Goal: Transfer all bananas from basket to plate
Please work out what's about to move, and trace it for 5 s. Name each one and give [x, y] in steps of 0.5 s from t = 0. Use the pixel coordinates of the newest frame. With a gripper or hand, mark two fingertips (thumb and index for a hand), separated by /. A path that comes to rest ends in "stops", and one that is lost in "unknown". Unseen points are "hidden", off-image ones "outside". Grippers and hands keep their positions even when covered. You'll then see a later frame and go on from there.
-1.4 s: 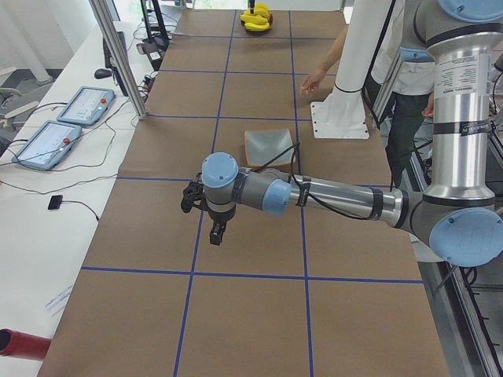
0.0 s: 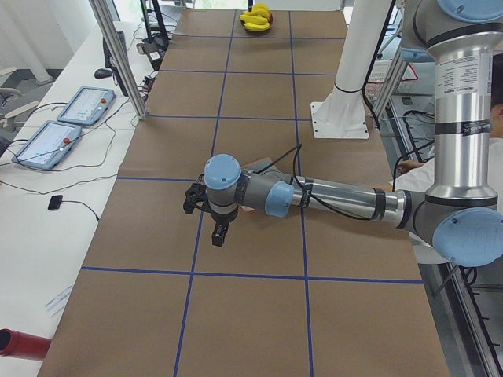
grey square plate: [258, 184] [258, 191] [257, 198] [257, 205] stops
yellow banana: [257, 26] [257, 26] [257, 26] [257, 26] [257, 26] [257, 26] [257, 26] [257, 26] [257, 26] [258, 27] [266, 36]
human hand on the left: [402, 171]/[395, 167] [404, 175]/[397, 170] [406, 178]/[400, 174] [408, 181]/[402, 178] stops
robot's right gripper: [250, 13]/[249, 6] [254, 13]/[253, 7] [259, 16]/[258, 9] [262, 20]/[261, 13] [264, 23]/[262, 16] [264, 24]/[263, 18] stops

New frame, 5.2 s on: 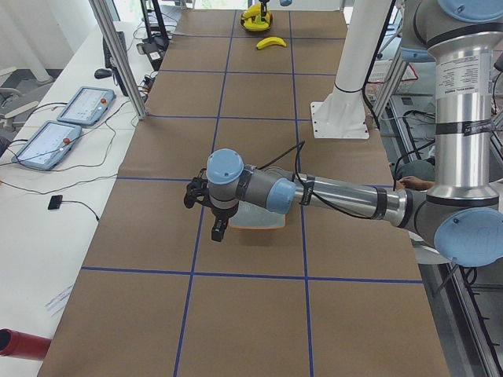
yellow banana: [271, 42] [271, 42] [271, 42] [271, 42] [271, 42] [271, 42] [271, 42] [270, 42] [269, 42] [262, 49] [250, 64]
robot's left gripper: [219, 237]/[228, 212] [220, 237]/[229, 212] [220, 236]/[229, 212] [220, 237]/[229, 212] [221, 237]/[230, 213] [221, 237]/[230, 212] [221, 237]/[230, 212] [221, 237]/[230, 212] [221, 235]/[230, 211] [212, 205]/[219, 181] [211, 159]/[215, 136]
robot's right gripper: [263, 22]/[263, 22] [261, 21]/[261, 21] [262, 23]/[261, 19] [262, 28]/[261, 23] [269, 35]/[267, 31] [274, 38]/[272, 34] [274, 41]/[273, 36] [275, 42]/[274, 37] [274, 43]/[273, 40] [264, 47]/[264, 45] [253, 65]/[253, 64]

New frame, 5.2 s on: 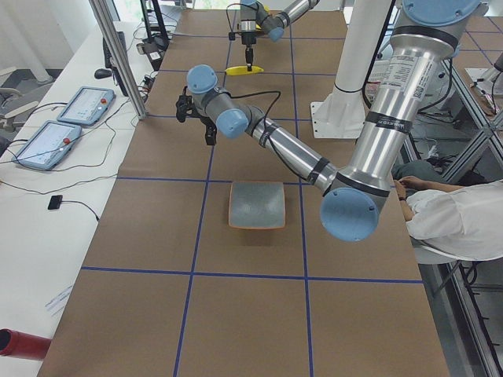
yellow banana: [244, 71] [250, 81] [249, 80] [248, 79] [247, 78] [246, 76] [246, 83] [246, 91] [241, 131] [235, 177] [239, 198]
robot's left gripper: [213, 142]/[216, 120] [219, 112]/[221, 92] [224, 100]/[224, 79] [227, 90]/[227, 69] [227, 89]/[227, 68] [226, 82]/[226, 73] [225, 80]/[225, 71] [228, 95]/[227, 87] [228, 137]/[228, 128] [222, 184]/[222, 175] [226, 210]/[225, 201]
robot's right gripper: [250, 73]/[250, 72] [255, 84]/[256, 84] [253, 84]/[255, 84] [248, 81]/[252, 82] [248, 80]/[252, 81] [249, 79]/[252, 81] [246, 76]/[252, 79] [242, 63]/[249, 69] [233, 54]/[239, 58] stops

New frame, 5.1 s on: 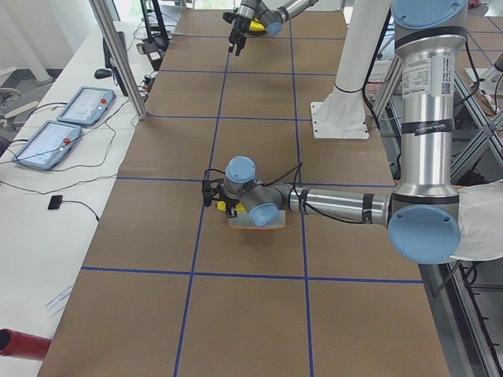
yellow banana: [240, 201] [243, 202] [245, 204] [250, 203] stops
robot's left gripper: [227, 212]/[226, 203] [229, 217]/[228, 208] [233, 219]/[232, 210] [237, 222]/[235, 209] [238, 219]/[236, 198] [239, 209]/[238, 187] [237, 206]/[236, 184] [236, 204]/[235, 182] stops
robot's right gripper: [230, 54]/[236, 57] [230, 58]/[236, 60] [230, 58]/[236, 61] [230, 58]/[236, 61] [231, 57]/[237, 60] [235, 44]/[240, 45] [244, 30]/[246, 26] [250, 25]/[250, 18] [254, 25]/[254, 18] [255, 26]/[255, 20] [256, 27]/[255, 22]

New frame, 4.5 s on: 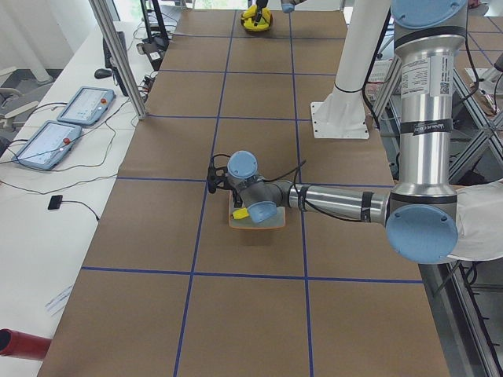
yellow banana: [255, 24] [255, 24] [255, 24] [255, 24] [255, 24] [255, 24] [255, 24] [255, 23] [252, 22] [244, 22] [239, 41]
robot's left gripper: [236, 201]/[235, 179] [236, 201]/[235, 179] [236, 201]/[236, 179] [236, 201]/[236, 178] [236, 201]/[235, 178] [236, 201]/[236, 179] [236, 200]/[236, 178] [236, 199]/[236, 176] [236, 197]/[235, 174] [228, 179]/[226, 156] [213, 142]/[210, 120]
robot's right gripper: [255, 26]/[255, 21] [256, 27]/[255, 23] [256, 28]/[256, 24] [256, 28]/[256, 26] [256, 29]/[256, 25] [256, 29]/[256, 25] [256, 29]/[256, 26] [256, 27]/[256, 25] [255, 23]/[254, 21] [247, 20]/[246, 19] [237, 40]/[237, 39]

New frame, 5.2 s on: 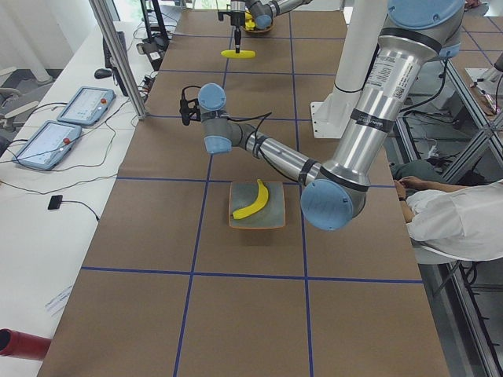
yellow banana: [238, 54] [243, 68] [247, 82] [247, 82] [247, 82] [248, 81] [248, 82] [249, 91] [249, 106] [250, 137] [252, 166]
robot's left gripper: [210, 131]/[208, 109] [217, 112]/[214, 91] [228, 101]/[226, 81] [235, 95]/[234, 75] [237, 92]/[235, 74] [237, 87]/[236, 77] [238, 84]/[237, 75] [238, 87]/[237, 78] [239, 112]/[238, 103] [238, 144]/[236, 135] [242, 175]/[238, 166]
robot's right gripper: [238, 54]/[238, 54] [244, 77]/[244, 77] [247, 82]/[246, 82] [246, 82]/[245, 83] [247, 82]/[246, 82] [248, 81]/[246, 81] [248, 80]/[246, 81] [250, 72]/[246, 76] [242, 63]/[241, 67] [236, 61]/[236, 63] [234, 62]/[235, 64]

